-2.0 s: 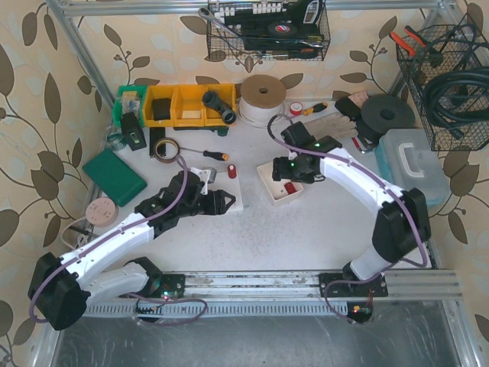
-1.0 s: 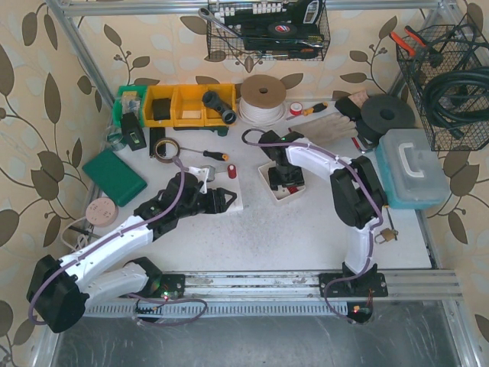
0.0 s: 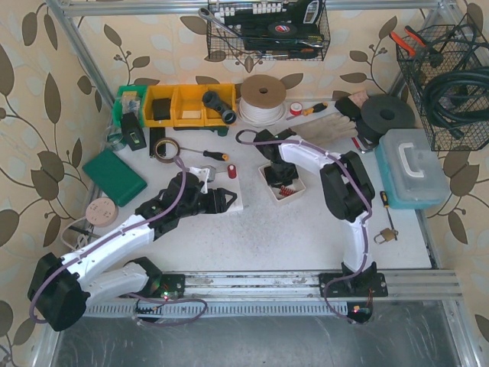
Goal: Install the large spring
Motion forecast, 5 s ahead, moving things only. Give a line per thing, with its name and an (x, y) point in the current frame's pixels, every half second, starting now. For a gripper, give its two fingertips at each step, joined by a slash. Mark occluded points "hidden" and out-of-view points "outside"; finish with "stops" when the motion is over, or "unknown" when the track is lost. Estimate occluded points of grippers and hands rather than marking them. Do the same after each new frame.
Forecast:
robot's right gripper: (280, 187)/(285, 186) (277, 177)/(286, 175) (280, 189)/(292, 187) (272, 181)/(287, 178) (276, 190)/(290, 184) (277, 197)/(291, 190) (280, 192)/(293, 184) (281, 187)/(293, 180) (278, 190)/(292, 182) (285, 195)/(296, 187) (285, 190)/(291, 187)

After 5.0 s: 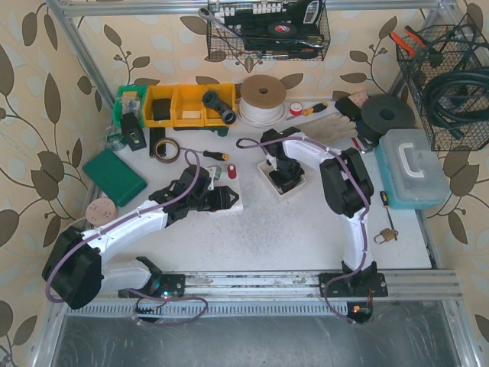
large red spring: hidden (287, 171) (278, 158) (269, 159) (254, 166) (241, 176) (236, 181) (233, 186) (235, 190) stops
robot's left gripper: (223, 199)/(238, 197) (223, 199)/(237, 197) (231, 192)/(243, 188) (226, 182)/(238, 178) (204, 198)/(217, 194) (201, 208)/(215, 204) stops
robot's right gripper: (285, 190)/(291, 187) (281, 172)/(288, 172) (275, 155)/(281, 158) (264, 161)/(269, 163) (249, 173)/(256, 170) (237, 179)/(243, 174) (230, 188)/(235, 183) (229, 191)/(235, 186) (231, 194)/(237, 190) stops

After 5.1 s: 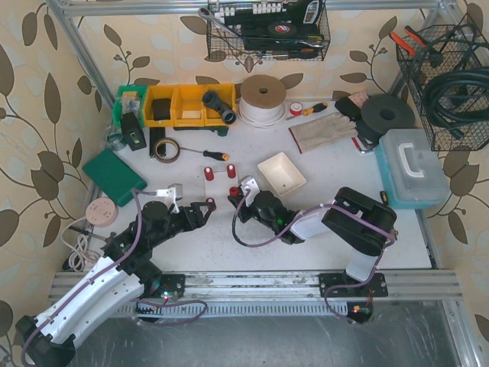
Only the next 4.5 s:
robot's left gripper: (198, 208)/(213, 204) (198, 208)/(213, 204) (198, 209)/(213, 205) (184, 177)/(208, 173) (138, 172)/(164, 166) (132, 175)/(156, 171) (138, 176)/(162, 174) stops
robot's right gripper: (230, 197)/(235, 193) (230, 200)/(240, 193) (223, 197)/(243, 184) (268, 152)/(299, 144) (325, 163)/(357, 164) (330, 171)/(360, 171) (331, 166)/(360, 166) (328, 165)/(356, 164) stops

